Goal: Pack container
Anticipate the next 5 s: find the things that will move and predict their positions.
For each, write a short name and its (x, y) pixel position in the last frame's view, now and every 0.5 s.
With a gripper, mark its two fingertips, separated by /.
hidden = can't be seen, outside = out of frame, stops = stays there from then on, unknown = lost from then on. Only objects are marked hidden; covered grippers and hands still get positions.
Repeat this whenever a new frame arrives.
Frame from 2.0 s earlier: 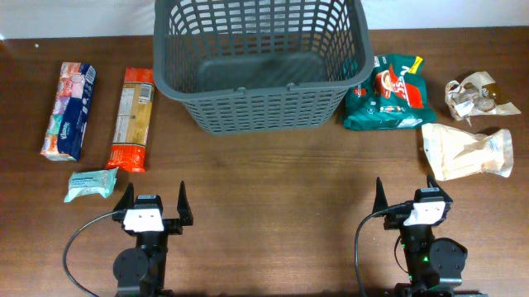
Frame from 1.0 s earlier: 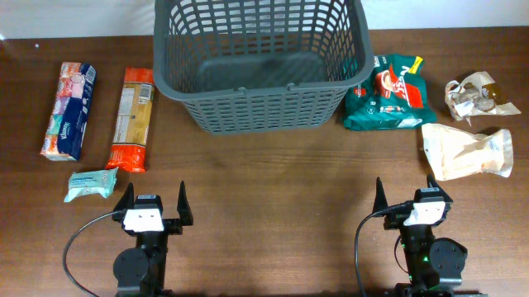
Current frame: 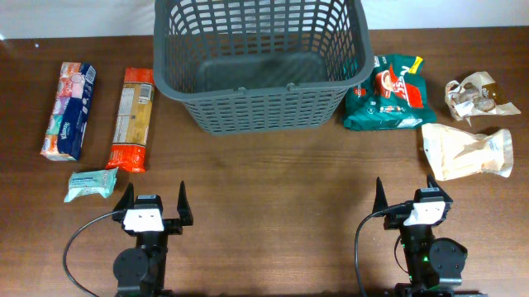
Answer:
robot's right gripper: (380, 179)/(426, 175) (371, 179)/(416, 169) (411, 144)/(466, 146) (435, 109)/(496, 105) (442, 66)/(499, 71) (434, 67)/(488, 71) (456, 39)/(513, 43) (434, 37)/(468, 50) (422, 75)/(456, 90) (390, 85)/(422, 82) (385, 81)/(415, 76)

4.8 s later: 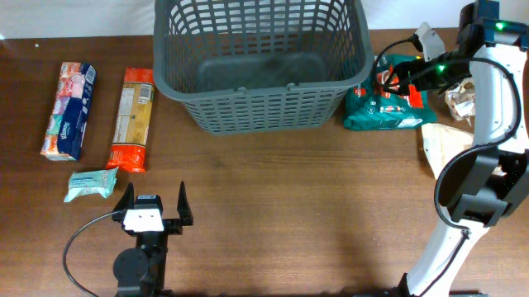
green coffee bag: (388, 92) (388, 92) (388, 92) (388, 92) (388, 92) (388, 92) (388, 92) (386, 92) (389, 87) (404, 68) (419, 37)
robot's right gripper: (385, 88)/(416, 84) (385, 70)/(416, 67) (378, 79)/(407, 78) (374, 83)/(402, 84) (375, 93)/(404, 94) (369, 97)/(400, 94) (368, 100)/(398, 97) (381, 99)/(385, 99) (383, 94)/(387, 94) (414, 68)/(419, 69) (424, 26)/(429, 27)

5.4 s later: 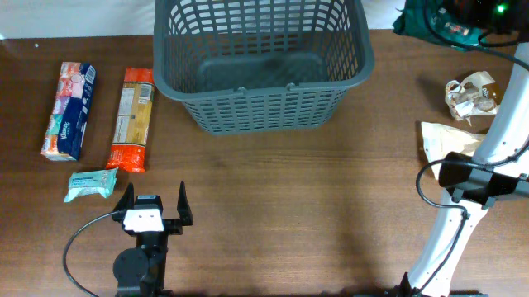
green coffee bag: (436, 12) (370, 4) (307, 16) (293, 37) (292, 53) (291, 65) (290, 74) stops
robot's right gripper: outside/(456, 1) outside outside (301, 40)/(306, 39) (301, 57)/(305, 56) (288, 58)/(316, 49) outside (497, 4)/outside (512, 35)/outside (483, 63)/(500, 99) (493, 44)/(498, 83)

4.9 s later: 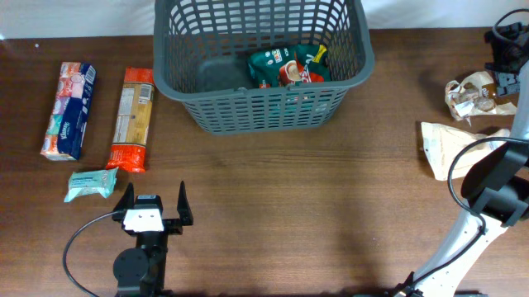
robot's right gripper: (493, 43)/(500, 82) (478, 73)/(482, 109) (486, 83)/(489, 118) (487, 90)/(492, 125) (495, 89)/(500, 124) (466, 87)/(473, 119) (464, 90)/(471, 116) (464, 93)/(464, 94) (489, 37)/(490, 38) outside outside

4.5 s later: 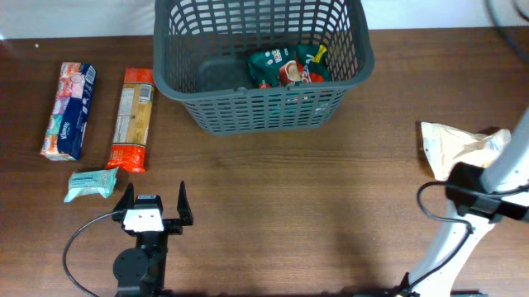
crumpled beige and brown pouch: hidden hidden hidden (297, 46) (305, 52) stops
robot's right gripper: outside outside (299, 28)/(299, 28) (301, 63)/(302, 63) (286, 63)/(321, 59) outside outside outside outside (492, 122)/(502, 159) (480, 126)/(490, 162)

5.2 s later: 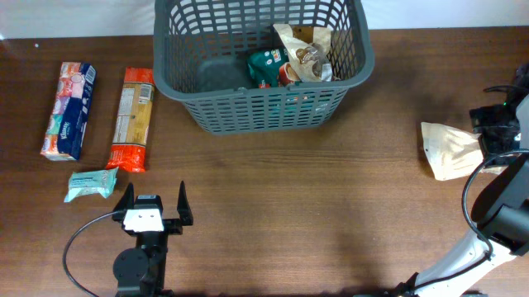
cream plastic pouch: (466, 152) (466, 152) (466, 152) (466, 152) (467, 152) (469, 151) (467, 101) (448, 23) (341, 20) (296, 36) (268, 55)
robot's right gripper: (476, 131)/(487, 166) (478, 128)/(492, 163) (471, 135)/(486, 168) (467, 139)/(482, 171) (465, 140)/(480, 172) (472, 154)/(473, 155) (464, 118)/(464, 118) outside outside (286, 17)/(286, 17) (288, 46)/(290, 46)

